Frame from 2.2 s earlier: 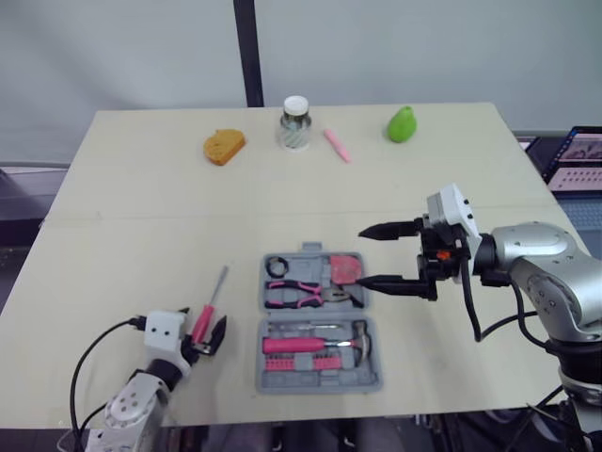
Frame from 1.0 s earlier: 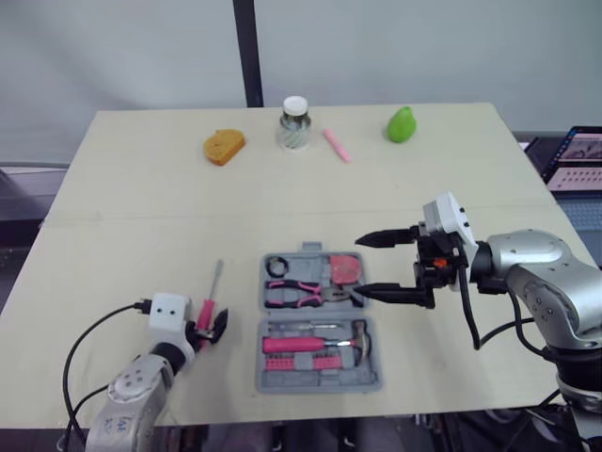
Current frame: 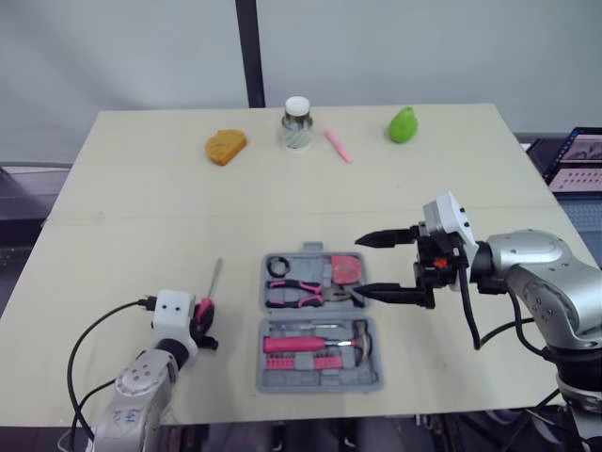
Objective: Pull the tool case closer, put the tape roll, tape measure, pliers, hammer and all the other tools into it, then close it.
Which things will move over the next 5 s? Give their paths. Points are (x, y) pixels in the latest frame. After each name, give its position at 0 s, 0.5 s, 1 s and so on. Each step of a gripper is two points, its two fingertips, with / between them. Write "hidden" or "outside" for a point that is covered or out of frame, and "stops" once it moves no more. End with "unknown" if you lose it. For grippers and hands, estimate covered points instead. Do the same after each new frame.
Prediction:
pink-handled screwdriver: (208, 300) (222, 306) (236, 312) (256, 330) (278, 351) (300, 372) (314, 376) (319, 375) (323, 374) stops
left gripper: (199, 303)/(213, 304) (214, 306)/(225, 313) (229, 309)/(237, 322) (250, 326)/(256, 341) (272, 347)/(277, 361) (295, 367)/(298, 382) (307, 370)/(310, 384) (311, 369)/(315, 382) (315, 368)/(319, 382) (317, 362)/(322, 389) (319, 356)/(326, 396)
right gripper: (355, 242)/(353, 289) (375, 256)/(377, 304) (396, 269)/(401, 319) (402, 281)/(409, 333) (404, 293)/(413, 347) (407, 305)/(418, 361) (408, 309)/(420, 365) stops

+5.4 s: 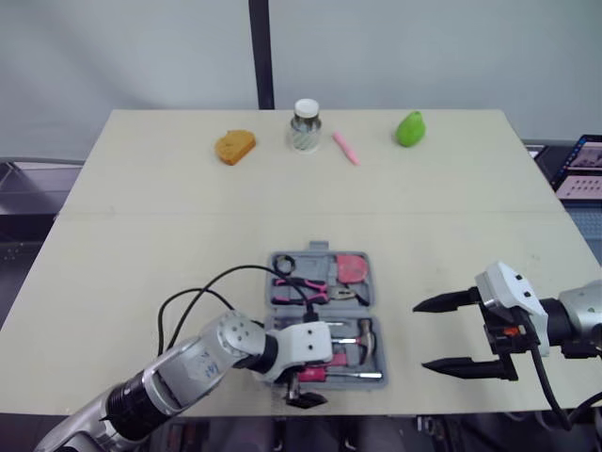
left gripper: (321, 351)/(328, 401) (315, 321)/(325, 375) (311, 358)/(315, 363) (310, 373)/(314, 379) (315, 372)/(319, 378) (309, 372)/(313, 378) (285, 345)/(288, 350) (165, 308)/(190, 325) (174, 314)/(185, 323) (221, 313)/(226, 318) (268, 310)/(272, 313)
right gripper: (412, 310)/(421, 365) (411, 306)/(419, 361) (408, 295)/(414, 349) (406, 301)/(413, 355) (406, 302)/(413, 357) (406, 301)/(412, 355) (414, 293)/(416, 341) (462, 288)/(446, 312) (450, 296)/(437, 313) (415, 301)/(407, 312) (377, 306)/(374, 309)

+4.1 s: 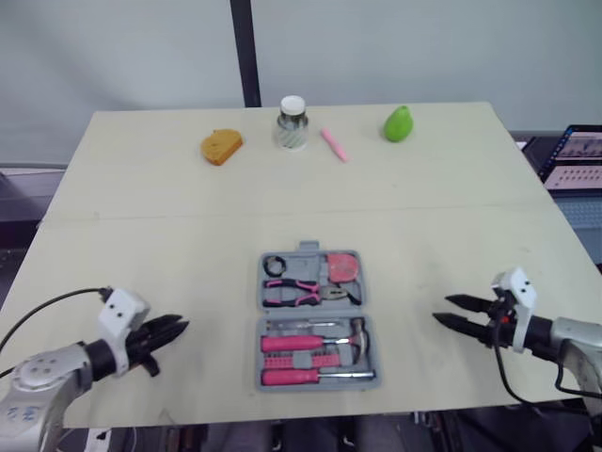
pink-handled screwdriver: (321, 376) (321, 376) (321, 376) (321, 377) (319, 383) (317, 390) (315, 395) (315, 398) (315, 401) stops
grey tool case: (318, 320) (318, 320) (318, 320) (319, 321) (318, 326) (316, 332) (314, 336) (313, 339) (312, 340) stops
black tape roll: (276, 266) (276, 266) (277, 266) (277, 266) (277, 270) (275, 274) (272, 278) (271, 280) (270, 282) stops
pink tape measure: (343, 267) (344, 267) (345, 267) (346, 268) (346, 273) (345, 277) (342, 280) (341, 282) stops
pink and black pliers: (304, 294) (305, 293) (306, 292) (306, 293) (306, 298) (303, 304) (301, 307) (301, 309) stops
pink-handled hammer: (316, 342) (318, 341) (319, 341) (319, 342) (318, 348) (316, 355) (314, 359) (313, 361) stops
clear tester screwdriver: (304, 325) (305, 324) (306, 324) (306, 325) (306, 331) (303, 337) (301, 341) (300, 343) stops
left gripper: (182, 316)/(189, 322) (230, 313)/(235, 317) (268, 310)/(272, 313) (269, 311)/(273, 313) (267, 315)/(271, 318) (265, 320)/(269, 323) (263, 326)/(267, 329) (262, 328)/(265, 331) (261, 330)/(265, 333) (260, 332)/(264, 335) (233, 337)/(237, 340)
right gripper: (445, 298)/(433, 315) (407, 302)/(400, 311) (376, 307)/(373, 309) (370, 309)/(367, 312) (366, 315)/(363, 318) (364, 320)/(361, 323) (362, 323)/(359, 326) (362, 325)/(358, 328) (362, 327)/(358, 330) (361, 328)/(358, 331) (381, 308)/(375, 317)

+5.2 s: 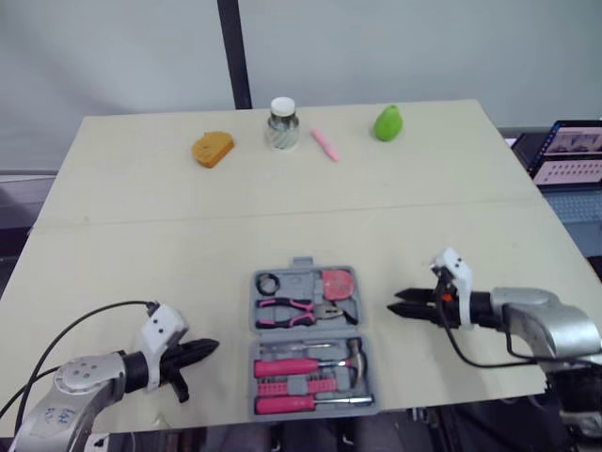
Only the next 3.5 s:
pink-handled screwdriver: (312, 404) (312, 404) (310, 403) (305, 400) (299, 400) (284, 409) (284, 409) hidden
grey tool case: (309, 343) (309, 343) (306, 343) (297, 340) (291, 345) (283, 360) (287, 375) (290, 380)
black tape roll: (267, 284) (265, 284) (260, 285) (246, 283) (236, 296) (229, 317) hidden hidden
pink tape measure: (337, 284) (336, 284) (331, 283) (323, 277) (323, 287) (326, 315) hidden hidden
pink and black pliers: (297, 314) (296, 314) (292, 313) (280, 311) (275, 316) (270, 326) hidden hidden
pink-handled hammer: (310, 365) (310, 365) (307, 365) (300, 361) (294, 362) (283, 370) hidden hidden
clear tester screwdriver: (296, 347) (296, 347) (293, 347) (286, 346) (280, 347) (272, 351) hidden hidden
left gripper: (215, 341)/(219, 344) (261, 385)/(263, 390) (268, 387)/(271, 392) (265, 389)/(268, 394) (250, 381)/(253, 386) (191, 345)/(194, 348) (178, 336)/(183, 341) (147, 324)/(160, 334)
right gripper: (394, 295)/(387, 307) (353, 281)/(351, 283) (337, 280)/(334, 282) (329, 279)/(326, 278) (332, 279)/(328, 285) (331, 293)/(339, 312) (362, 322)/(371, 348) (416, 294)/(412, 315)

